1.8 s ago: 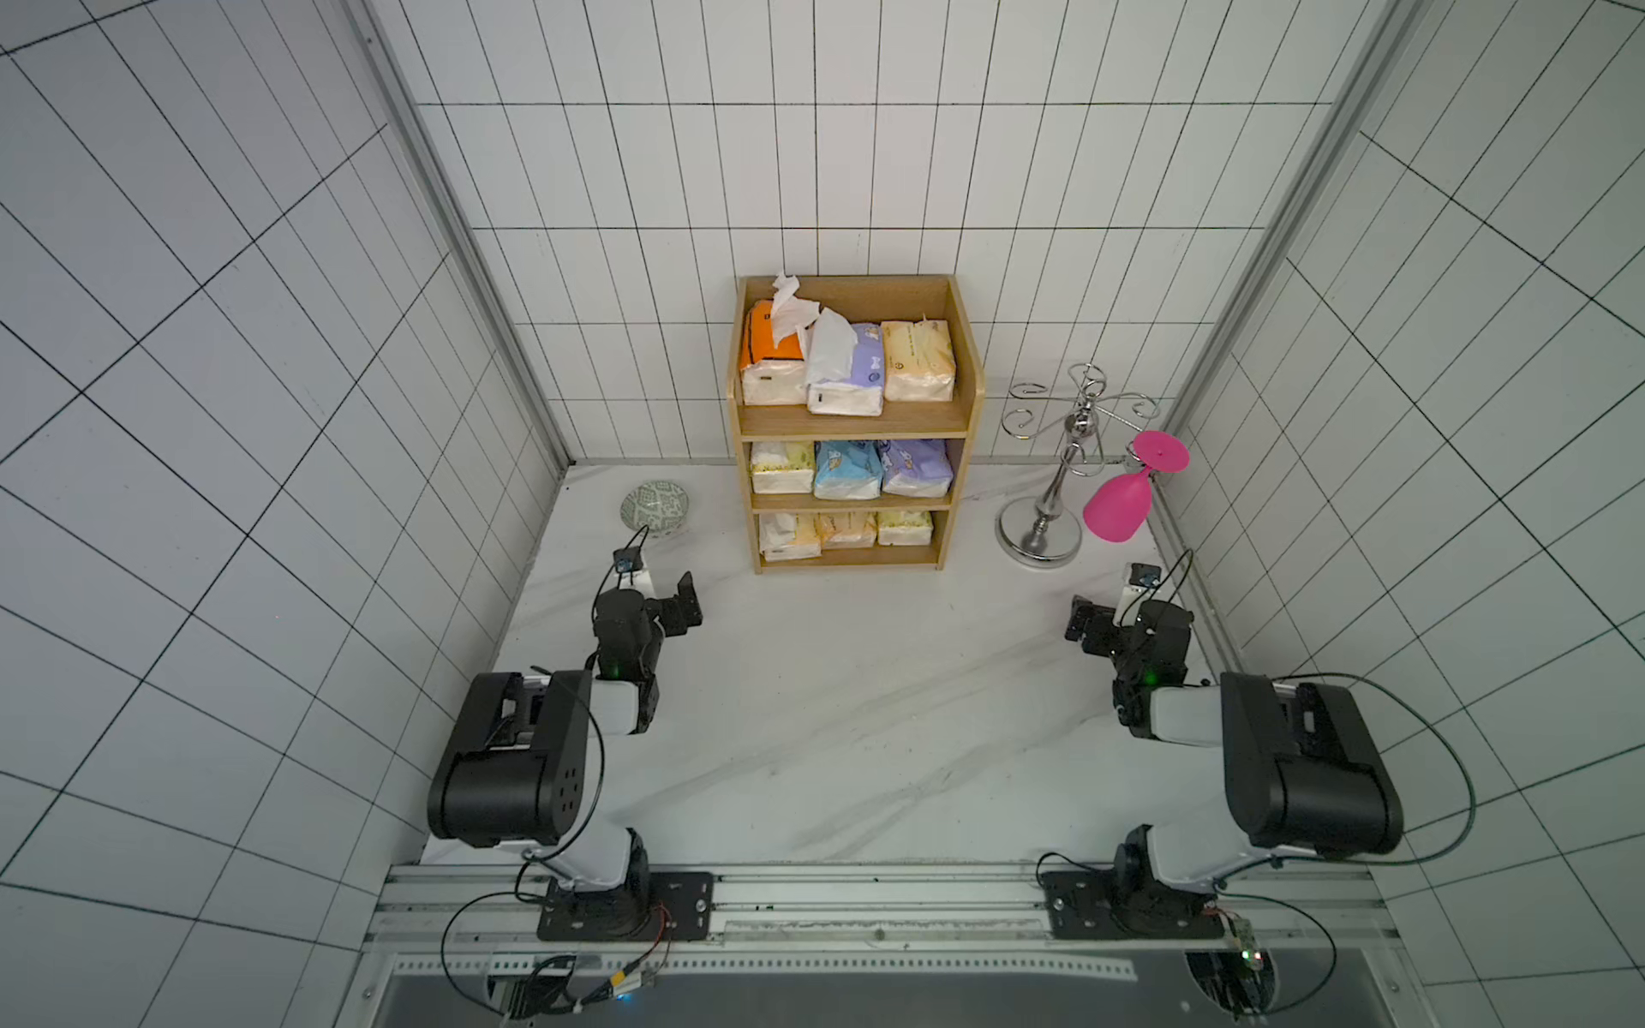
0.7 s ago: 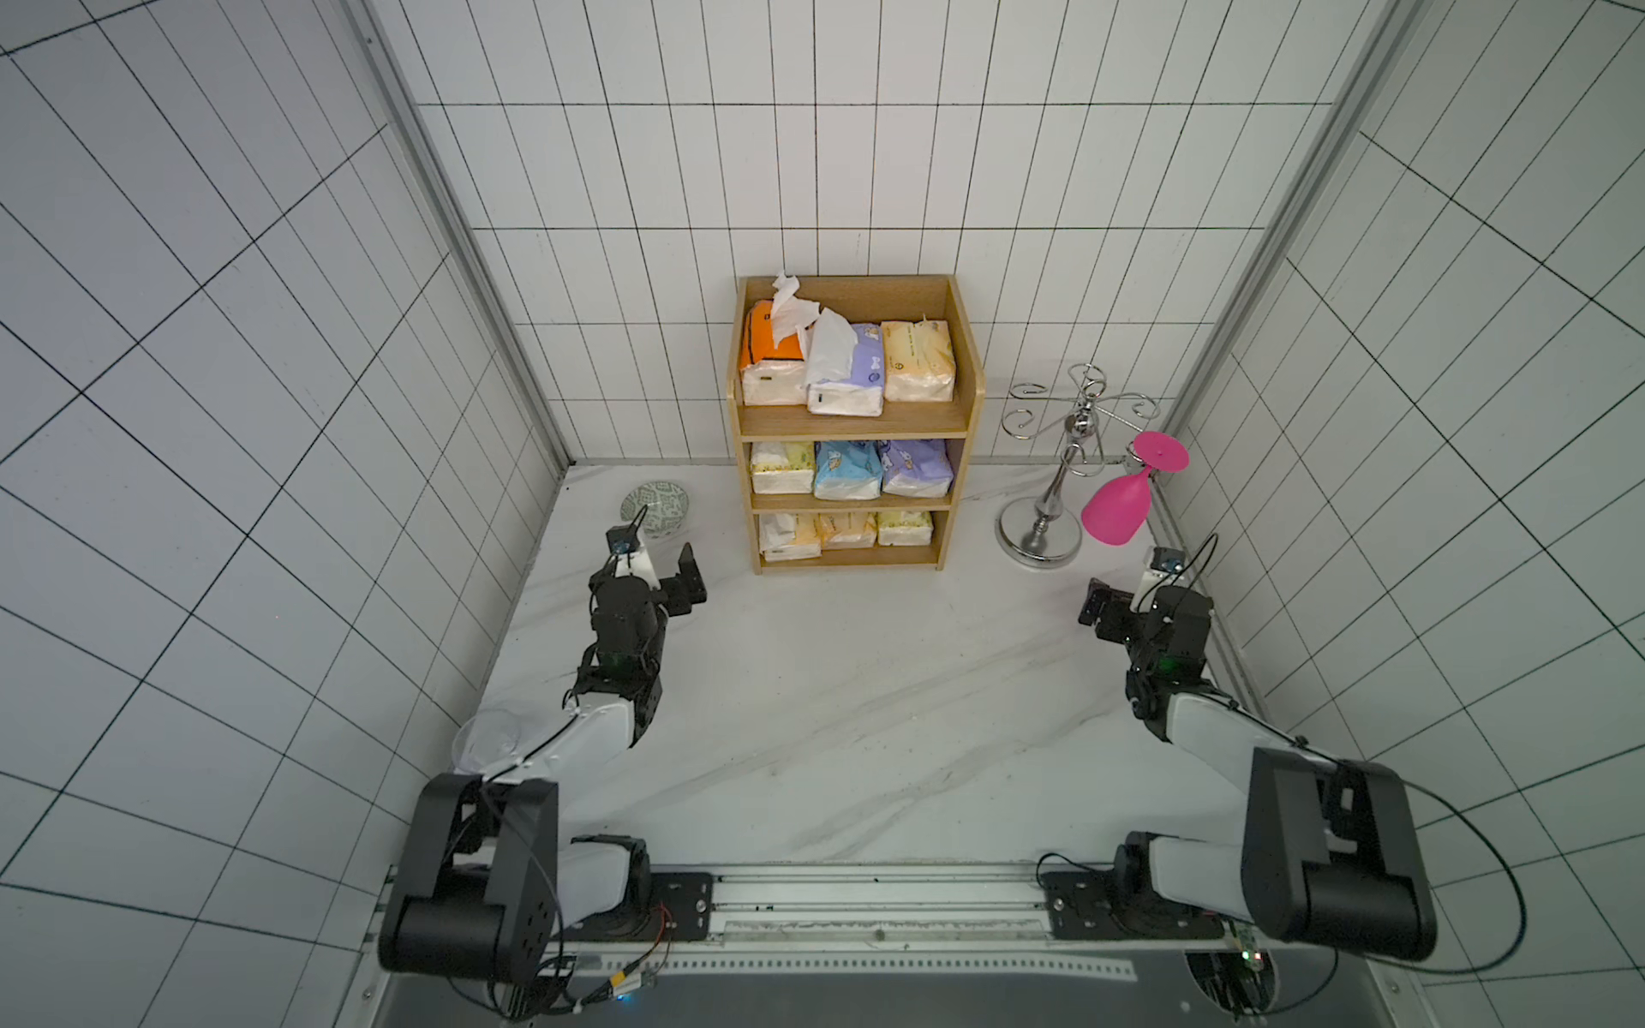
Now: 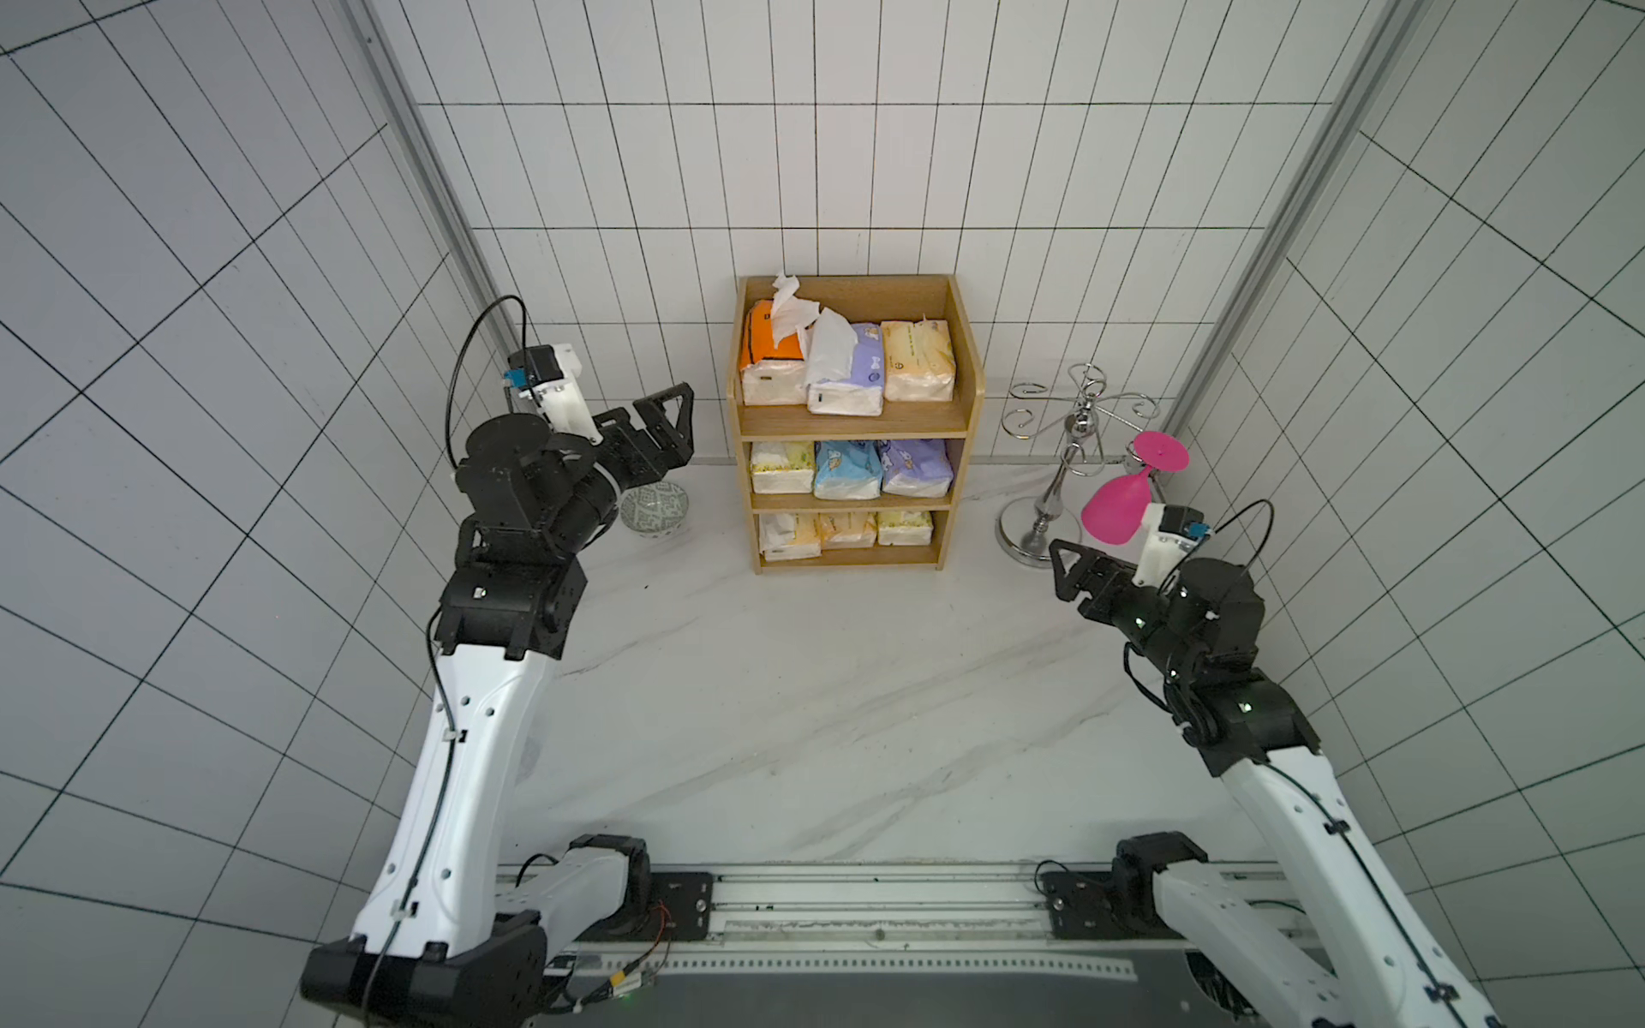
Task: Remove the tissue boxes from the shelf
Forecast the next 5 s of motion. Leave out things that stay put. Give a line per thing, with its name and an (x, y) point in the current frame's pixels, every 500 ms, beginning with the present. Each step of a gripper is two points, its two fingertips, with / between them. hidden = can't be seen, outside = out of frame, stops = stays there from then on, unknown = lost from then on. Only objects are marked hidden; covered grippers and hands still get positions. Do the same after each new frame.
purple and white tissue pack: (846, 368) (846, 368) (846, 368) (844, 366) (843, 365) (840, 379) (841, 415) (843, 518) (840, 651) (839, 708) (838, 714)
robot's left gripper: (628, 412)/(689, 391) (683, 447)/(734, 428) (693, 444)/(742, 430) (679, 456)/(725, 439) (680, 454)/(725, 437) (675, 453)/(719, 436) (673, 453)/(719, 436) (697, 528)/(748, 519) (685, 638)/(734, 624) (685, 662)/(735, 645) (699, 669)/(747, 648)
robot's right gripper: (1051, 544)/(1099, 560) (934, 455)/(976, 460) (886, 402)/(922, 406) (862, 385)/(895, 389) (857, 387)/(873, 388) (864, 392)/(870, 392) (875, 433)/(881, 432) (887, 529)/(893, 527) (872, 690)/(878, 688) (873, 717)/(909, 708) (868, 675)/(900, 672)

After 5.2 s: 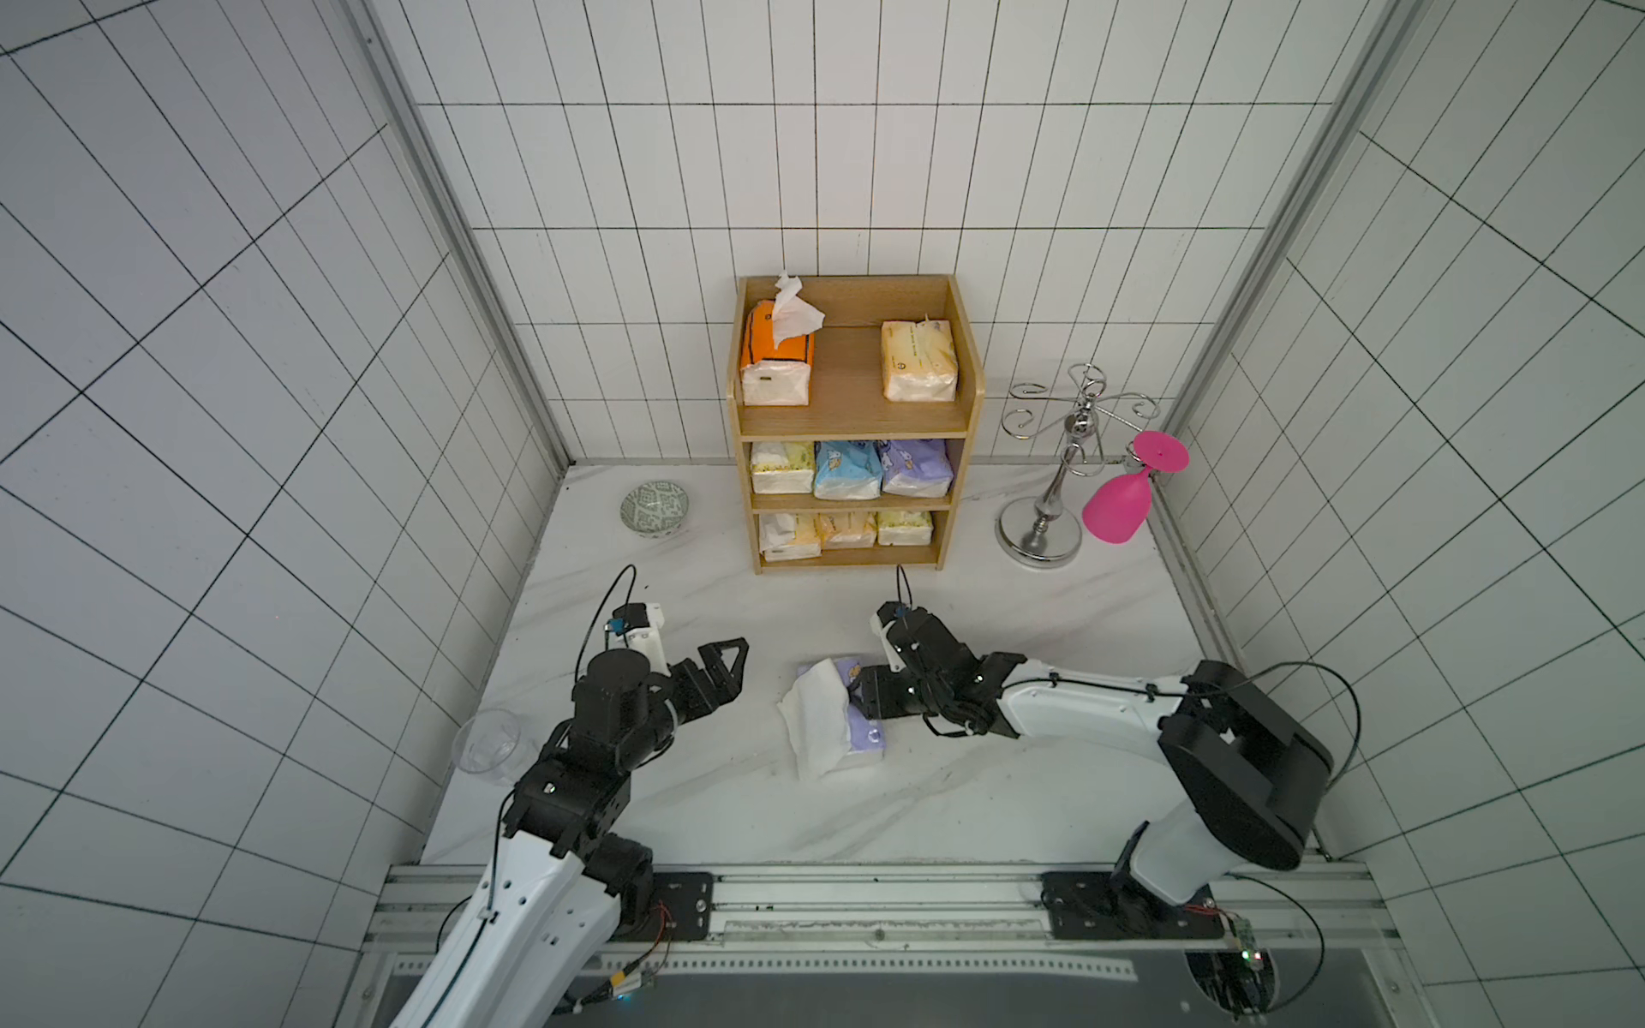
purple and white tissue pack: (835, 717) (802, 743) (807, 749) stops
orange tissue pack: (776, 352) (776, 352) (776, 352) (776, 352) (776, 352) (776, 352) (776, 352) (776, 352) (776, 352) (779, 354) (829, 412)
robot's left gripper: (697, 666)/(745, 644) (695, 671)/(744, 650) (717, 701)/(762, 677) (732, 701)/(777, 677) (716, 606)/(768, 589) (699, 538)/(744, 516) (719, 536)/(760, 516) (724, 531)/(761, 511) (726, 550)/(763, 530) stops
robot's right gripper: (847, 697)/(876, 693) (810, 724)/(839, 722) (832, 745)/(861, 740) (816, 794)/(844, 785) (876, 657)/(910, 652) (871, 464)/(905, 457) (830, 400)/(862, 394) (796, 383)/(825, 378) (788, 372)/(806, 369) (798, 374)/(801, 374) (856, 409)/(859, 409)

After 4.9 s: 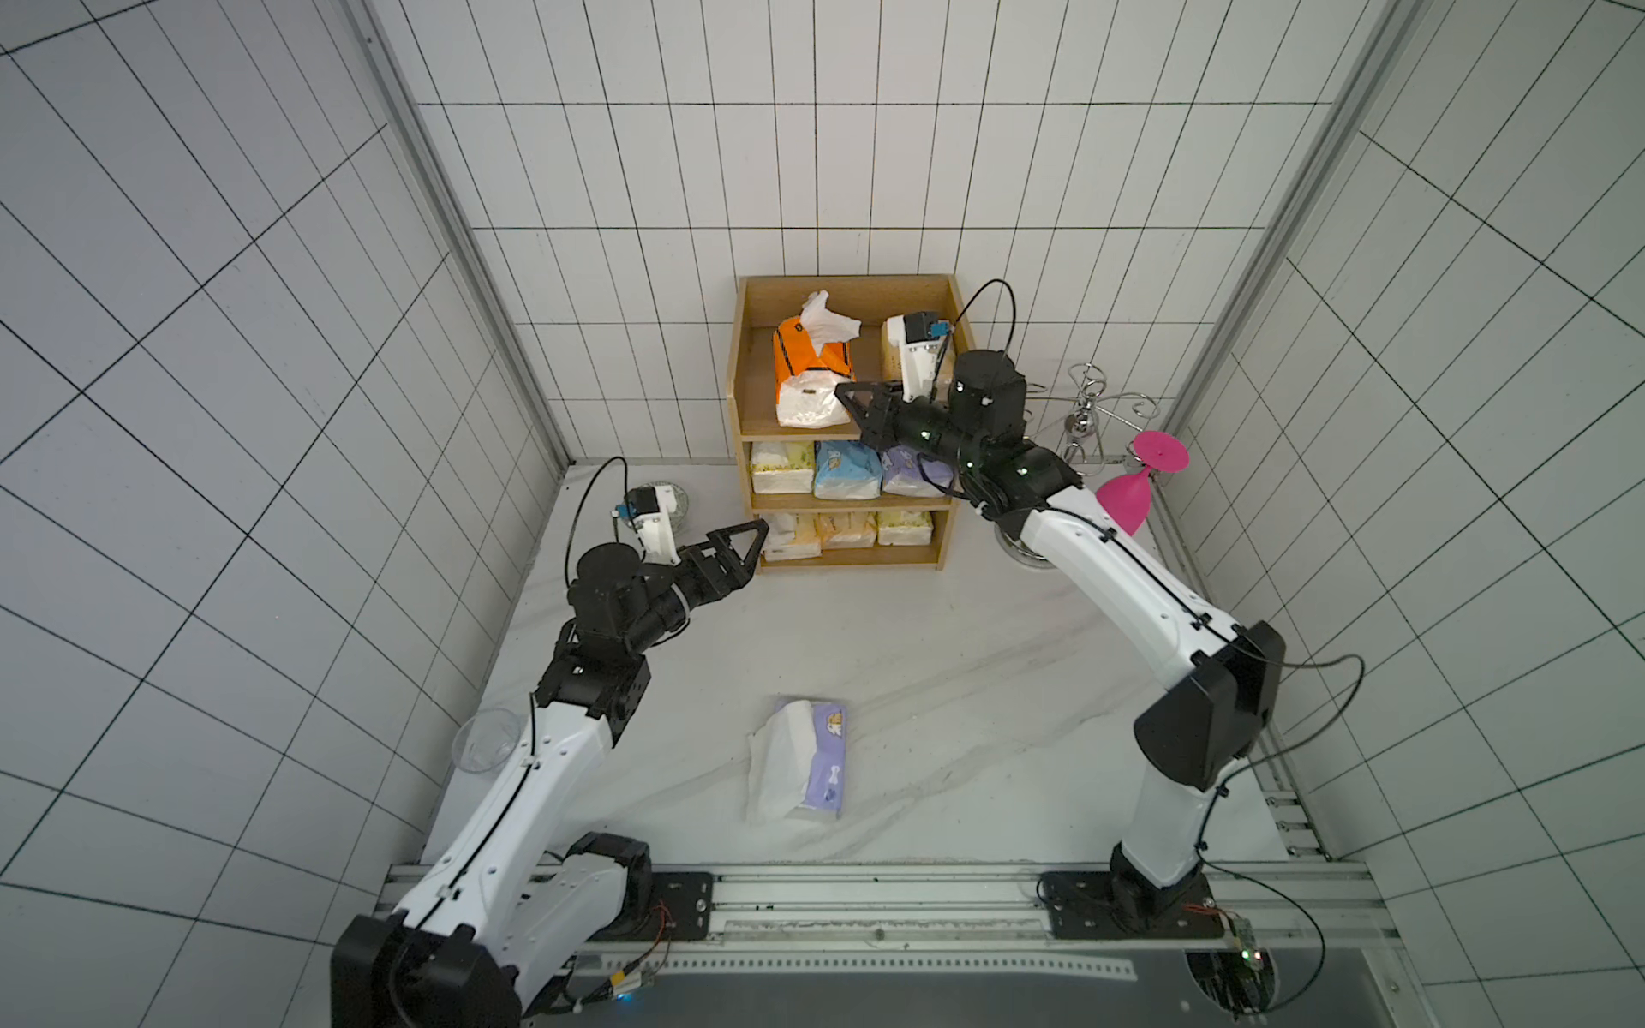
orange tissue pack: (812, 370) (876, 527) (910, 720) (908, 720) (907, 720) (901, 722) (875, 730) stops
robot's left gripper: (727, 541)/(764, 525) (701, 563)/(743, 552) (736, 630)/(779, 621) (734, 672)/(780, 659) (734, 678)/(781, 663) (726, 677)/(774, 662) (723, 677)/(772, 661) (717, 641)/(769, 627) (708, 558)/(757, 539) (712, 516)/(757, 496) (735, 514)/(776, 500)
robot's right gripper: (836, 389)/(839, 389) (906, 546)/(909, 545) (934, 729)/(937, 727) (942, 739)/(975, 730) (946, 698)/(989, 695) (894, 714)/(930, 711) (865, 722)/(897, 721) (881, 689)/(920, 686) (912, 487)/(958, 487) (886, 409)/(936, 416) (876, 379)/(926, 388)

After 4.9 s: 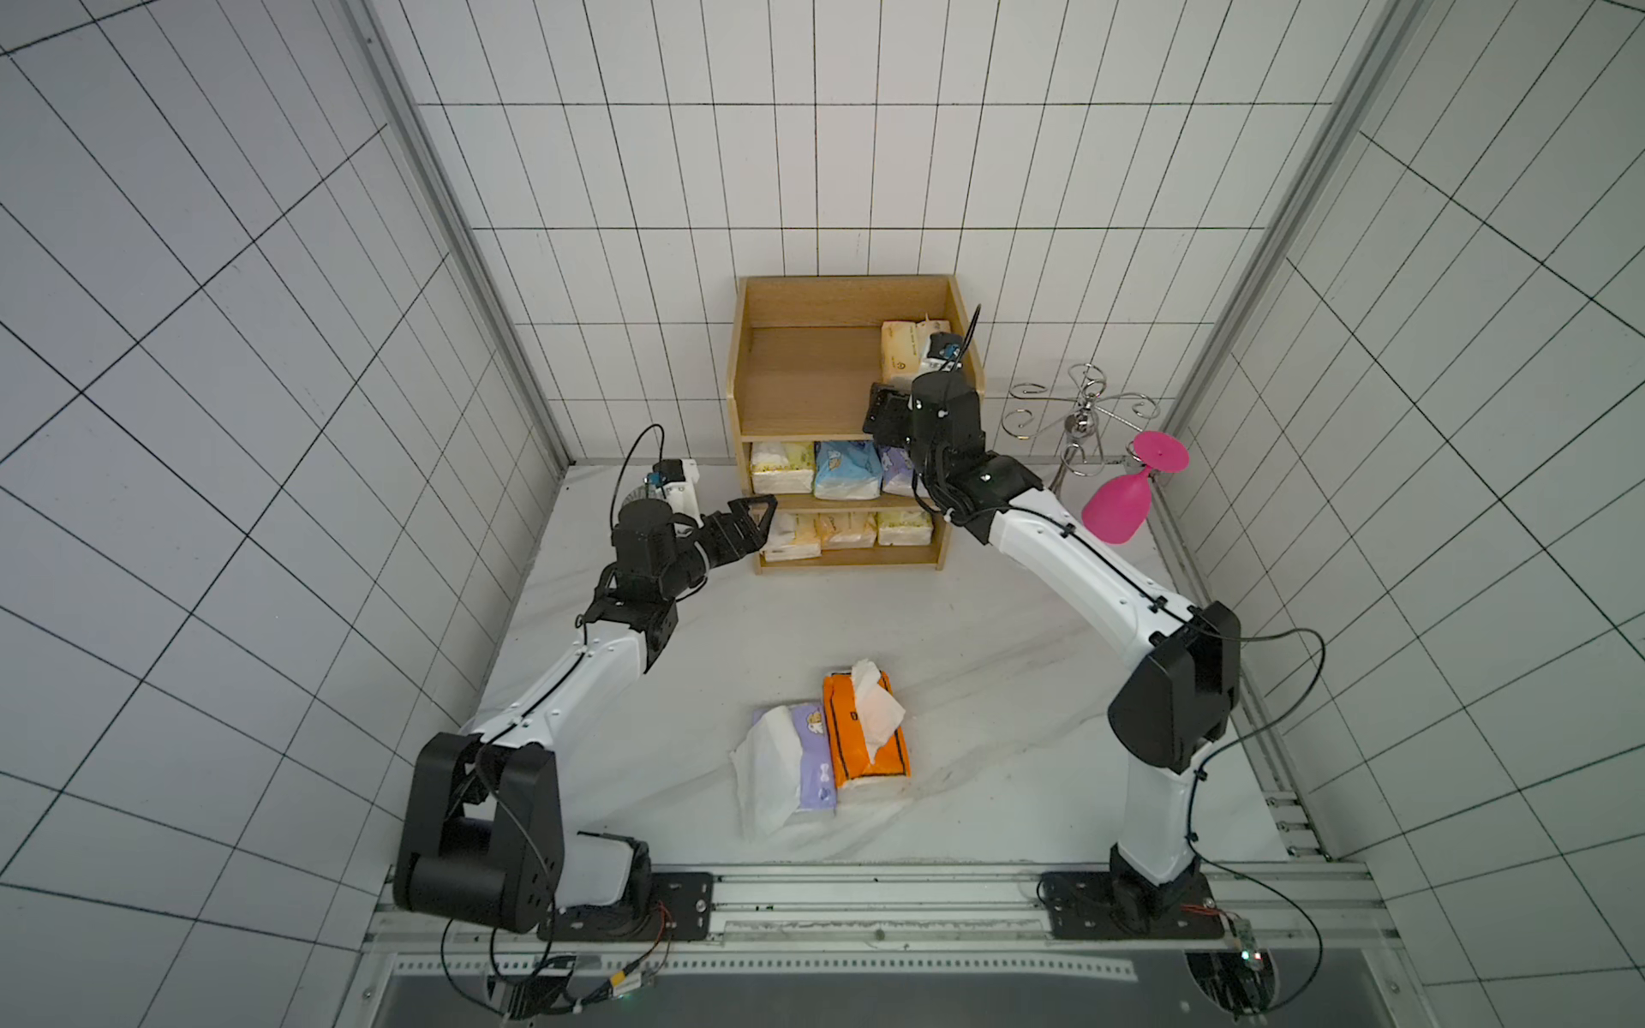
yellow tissue pack: (918, 360) (912, 347) (912, 347) (912, 347) (912, 347) (912, 347) (912, 347) (912, 347) (908, 339) (894, 334) (876, 373)
robot's left gripper: (733, 516)/(774, 500) (740, 513)/(779, 500) (732, 517)/(772, 505) (727, 501)/(772, 487) (741, 477)/(769, 468) (742, 476)/(762, 471) (765, 473)/(784, 472) (704, 452)/(745, 439) (739, 447)/(776, 441) (739, 462)/(778, 458) (734, 490)/(775, 488)
robot's right gripper: (877, 386)/(928, 395) (891, 367)/(920, 372) (898, 390)/(902, 390) (880, 387)/(932, 389) (884, 383)/(926, 385) (896, 382)/(935, 384) (891, 370)/(946, 375) (876, 373)/(933, 378) (875, 352)/(925, 358) (893, 358)/(896, 358) (874, 396)/(898, 395)

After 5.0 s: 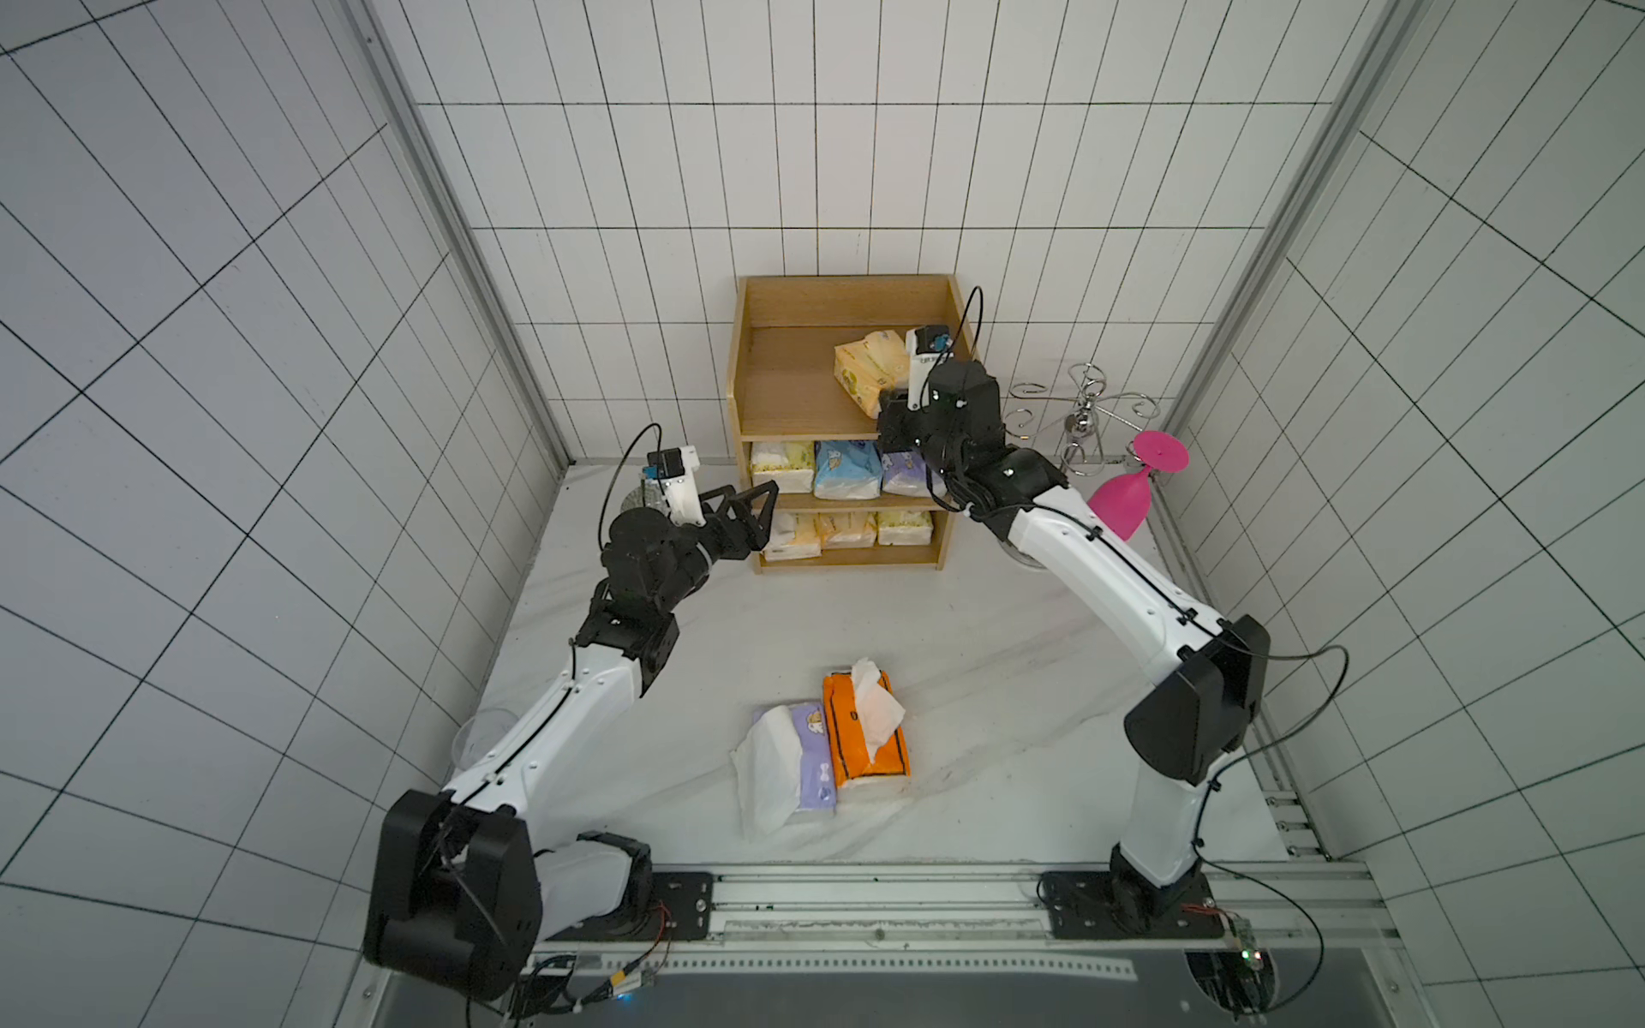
yellow tissue pack: (876, 373) (869, 382) (867, 383) (866, 383) (862, 382) (860, 386) (895, 447) (965, 623) (963, 722) (954, 724) (946, 726)
robot's left gripper: (734, 489)/(776, 487) (727, 511)/(772, 511) (732, 523)/(778, 523) (735, 524)/(782, 527) (738, 527)/(785, 529) (739, 527)/(785, 529) (706, 555)/(754, 552) (700, 623)/(742, 612) (713, 647)/(755, 634) (715, 650)/(760, 638) (706, 634)/(757, 623)
robot's right gripper: (881, 395)/(895, 394) (885, 396)/(932, 402) (875, 407)/(922, 413) (865, 410)/(909, 411) (863, 397)/(908, 397) (875, 400)/(882, 399) (920, 466)/(924, 465) (994, 651)/(998, 650) (972, 725)/(1010, 724) (963, 730)/(1000, 729) (941, 714)/(984, 711)

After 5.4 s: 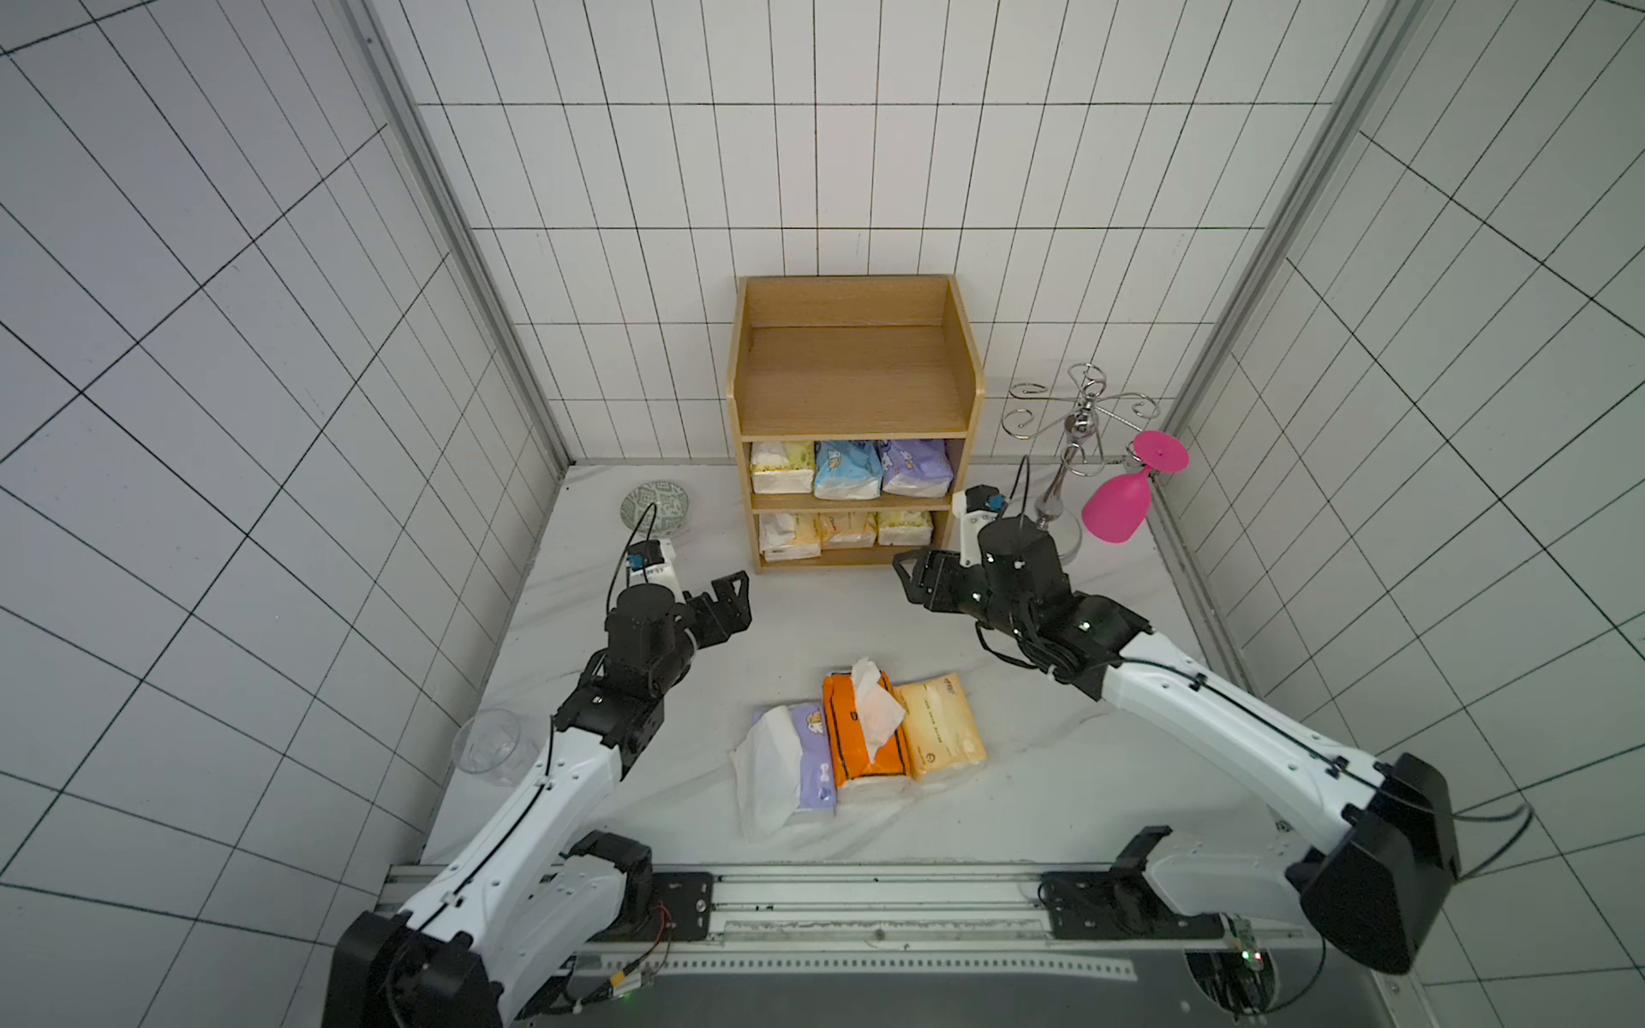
robot's right gripper: (895, 560)/(934, 565) (864, 500)/(894, 511) (858, 478)/(883, 493) (864, 475)/(876, 483) (869, 487)/(871, 489) (854, 493)/(884, 507) (854, 501)/(889, 511) (867, 507)/(907, 515) (864, 495)/(902, 501) (868, 498)/(878, 499) (870, 516)/(874, 516)

